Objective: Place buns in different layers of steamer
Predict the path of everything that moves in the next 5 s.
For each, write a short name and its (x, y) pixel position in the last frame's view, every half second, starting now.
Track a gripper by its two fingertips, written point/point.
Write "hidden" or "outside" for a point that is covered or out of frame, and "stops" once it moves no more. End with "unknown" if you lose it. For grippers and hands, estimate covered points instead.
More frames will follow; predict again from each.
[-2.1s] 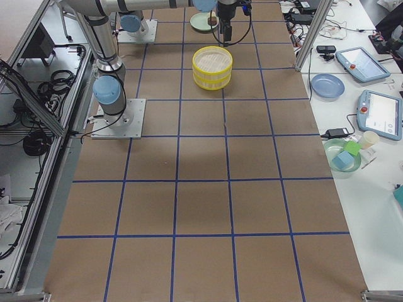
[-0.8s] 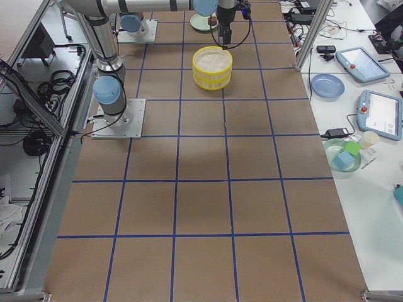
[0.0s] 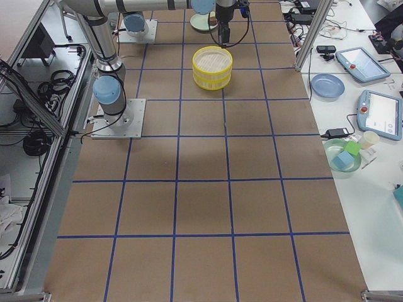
right gripper: (224, 47)/(224, 44) (219, 61)/(220, 58) (215, 75)/(216, 72) (214, 75)/(215, 72) (215, 71)/(215, 69) (213, 74)/(213, 72) (210, 83)/(210, 81) stops
left gripper: outside outside (206, 30)/(206, 27) (207, 28)/(207, 25) (208, 26)/(208, 23) (210, 26)/(210, 24) (213, 30)/(213, 27) (216, 39)/(216, 36) (218, 50)/(218, 46) (220, 57)/(220, 54) (219, 60)/(219, 56)

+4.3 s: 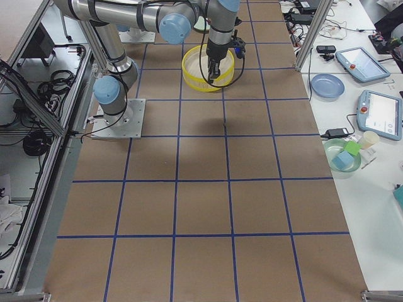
yellow steamer layer: (208, 66) (208, 66) (209, 66) (209, 66) (216, 62) (221, 59) (217, 60) (214, 61) stops
right gripper: (211, 82)/(211, 81) (211, 83)/(211, 81) (211, 83)/(211, 81) (212, 83)/(212, 81) (217, 76)/(217, 74) (222, 70)/(222, 68) (219, 70)/(219, 69) (219, 72)/(219, 70) (219, 74)/(219, 72) (219, 74)/(219, 70) (220, 72)/(220, 68)
left gripper: (220, 57)/(220, 53) (219, 59)/(219, 55) (219, 62)/(219, 58) (218, 65)/(218, 60) (218, 49)/(218, 45) (217, 34)/(217, 30) (213, 26)/(213, 22) stops

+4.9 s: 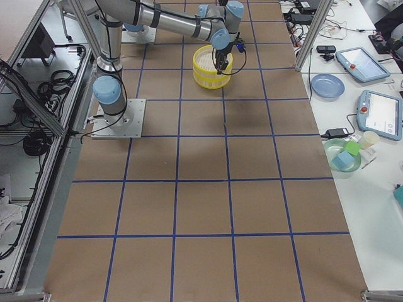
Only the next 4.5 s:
brown bun: hidden hidden hidden (217, 49) (211, 59) (207, 67) stops
right gripper: (219, 74)/(219, 69) (223, 67)/(223, 63) (227, 61)/(227, 57) (230, 56)/(230, 52) (229, 56)/(229, 52) (229, 56)/(229, 52) (228, 56)/(228, 52) (228, 57)/(228, 53) stops
left gripper: (213, 23)/(213, 20) (215, 32)/(215, 28) (217, 41)/(217, 37) (218, 49)/(218, 44) (218, 46)/(218, 42) (218, 45)/(218, 40) outside outside outside outside

